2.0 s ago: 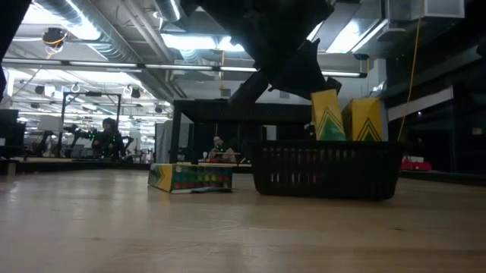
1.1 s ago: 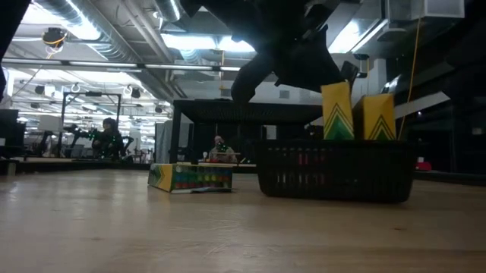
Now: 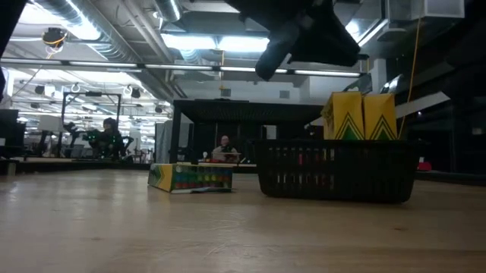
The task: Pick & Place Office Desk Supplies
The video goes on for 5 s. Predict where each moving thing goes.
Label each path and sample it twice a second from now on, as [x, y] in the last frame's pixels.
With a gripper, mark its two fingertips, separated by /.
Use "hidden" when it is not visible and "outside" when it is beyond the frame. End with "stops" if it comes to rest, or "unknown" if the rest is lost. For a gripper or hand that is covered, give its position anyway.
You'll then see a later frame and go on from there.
yellow and green crayon box: [190, 177] [190, 177] [190, 177] [186, 177] [181, 177] [183, 177] [185, 177] [184, 176] [184, 176] [178, 171] [155, 155]
left gripper: [360, 50]/[352, 64] [295, 70]/[287, 71] [258, 127]/[245, 132] [209, 156]/[198, 156] [188, 126]/[181, 140] [174, 143]/[167, 154] [167, 153]/[159, 160] [164, 156]/[157, 162] [162, 159]/[155, 164] [155, 165]/[148, 170] [129, 181]/[121, 184]
right gripper: [440, 87]/[452, 99] [445, 91]/[456, 103] [442, 91]/[453, 103] [441, 92]/[452, 104] [441, 93]/[452, 104] [438, 94]/[449, 105] [432, 96]/[443, 107] stops

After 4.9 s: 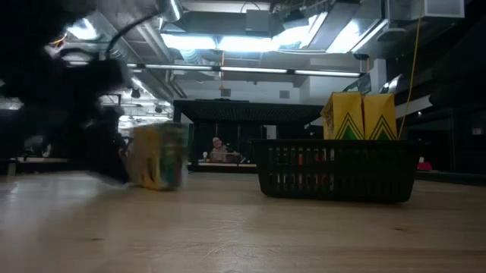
yellow and green crayon box: [157, 155] [146, 155] [148, 155] [149, 155] [150, 155] [151, 155] [156, 155] [165, 157] stops
left gripper: [129, 180]/[121, 184] [128, 182]/[121, 187] [132, 183]/[125, 188] [134, 181]/[126, 186] [135, 179]/[128, 185] [136, 178]/[128, 184] [143, 173]/[135, 179] [143, 168]/[135, 175] [157, 105]/[150, 112] [180, 85]/[164, 96] [194, 97]/[181, 109]
right gripper: [429, 99]/[440, 108] [429, 99]/[440, 108] [423, 99]/[434, 110] [420, 100]/[431, 111] [417, 101]/[428, 112] [417, 101]/[428, 112] [417, 101]/[428, 112] [418, 101]/[429, 112] [417, 101]/[428, 112] [399, 99]/[407, 113] [383, 96]/[391, 113]

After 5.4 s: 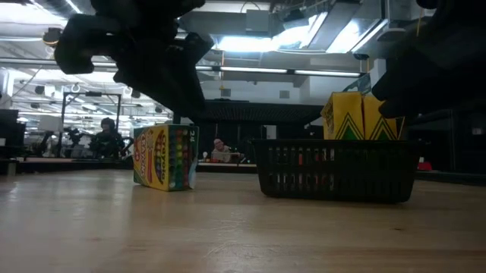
yellow and green crayon box: [166, 157] [166, 157] [164, 157] [162, 157] [198, 129] [246, 88] [272, 81] [288, 94] [299, 121] [310, 126] [299, 141]
black plastic basket: [336, 170] [336, 170] [336, 170] [336, 170] [336, 170] [336, 170] [336, 170] [336, 170] [324, 170] stops
left gripper: [204, 110]/[196, 121] [200, 126]/[180, 135] [195, 133]/[183, 139] [193, 137]/[186, 142] [226, 93]/[219, 98] [270, 39]/[263, 44] [293, 31]/[286, 36] [306, 44]/[298, 50] [330, 61]/[324, 71] [339, 60]/[333, 69] [342, 62]/[335, 72]
right gripper: [372, 93]/[380, 112] [364, 94]/[373, 113] [359, 97]/[367, 115] [357, 98]/[365, 115] [357, 98]/[365, 115] [357, 98]/[365, 115] [356, 97]/[365, 115] [354, 95]/[363, 113] stops

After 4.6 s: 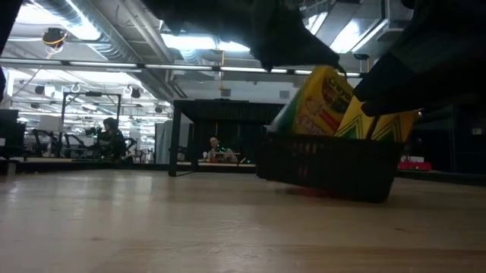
yellow and green crayon box: [312, 125] [296, 146] [289, 153] [289, 153] [294, 151] [300, 148] [306, 146] [321, 146] stops
yellow and green crayon box: [345, 142] [334, 145] [334, 145] [335, 145] [340, 145] [345, 145] [350, 145] stops
yellow and green crayon box: [380, 146] [366, 146] [364, 146] [364, 146] [370, 146] [375, 146] [380, 146] stops
black plastic basket: [327, 165] [327, 170] [326, 170] [326, 170] [330, 170] [333, 170] stops
left gripper: [339, 58]/[334, 67] [343, 63]/[336, 74] [321, 30]/[314, 46] [243, 102]/[237, 107] [255, 108]/[249, 112] [268, 113]/[262, 118] [280, 118]/[274, 124] [298, 90]/[292, 96] [242, 43]/[236, 49] outside [61, 58]/[32, 82]
right gripper: [353, 93]/[361, 111] [353, 93]/[361, 111] [354, 94]/[362, 111] [347, 95]/[355, 111] [346, 95]/[355, 112] [345, 95]/[354, 112] [344, 96]/[353, 112] [342, 94]/[352, 110] [342, 94]/[351, 110] [333, 88]/[342, 106] [313, 92]/[323, 108]

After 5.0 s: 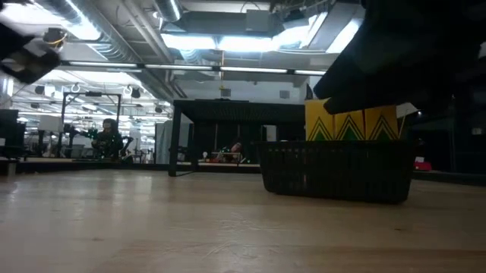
green plastic basket: hidden hidden hidden hidden hidden hidden [41, 106] [169, 27] [208, 35] [228, 39] [217, 46]
left gripper: [61, 58]/[32, 82] [32, 42]/[20, 55] outside outside outside outside outside [128, 24]/[137, 15] [176, 32]/[183, 22] [205, 37]/[212, 27] [203, 48]/[210, 40]
right gripper: [313, 92]/[323, 108] [310, 92]/[322, 108] [310, 92]/[321, 108] [307, 94]/[319, 109] [296, 101]/[308, 115] [293, 103]/[306, 117] [290, 89]/[304, 103] [272, 19]/[293, 32] outside outside outside

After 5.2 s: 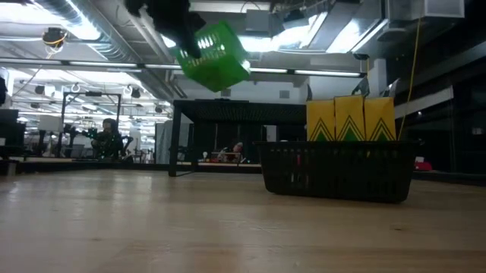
green plastic basket: [212, 56] [207, 70] [210, 71] [210, 72] [209, 76] [208, 90] stops
left gripper: [199, 58]/[205, 51] [200, 72]/[205, 65] [203, 73]/[207, 66] [203, 75]/[208, 68] [203, 79]/[207, 72] [202, 94]/[205, 89] [201, 94]/[205, 89] [204, 90]/[209, 87] [210, 85]/[215, 80] [232, 80]/[233, 78] [258, 76]/[255, 78]

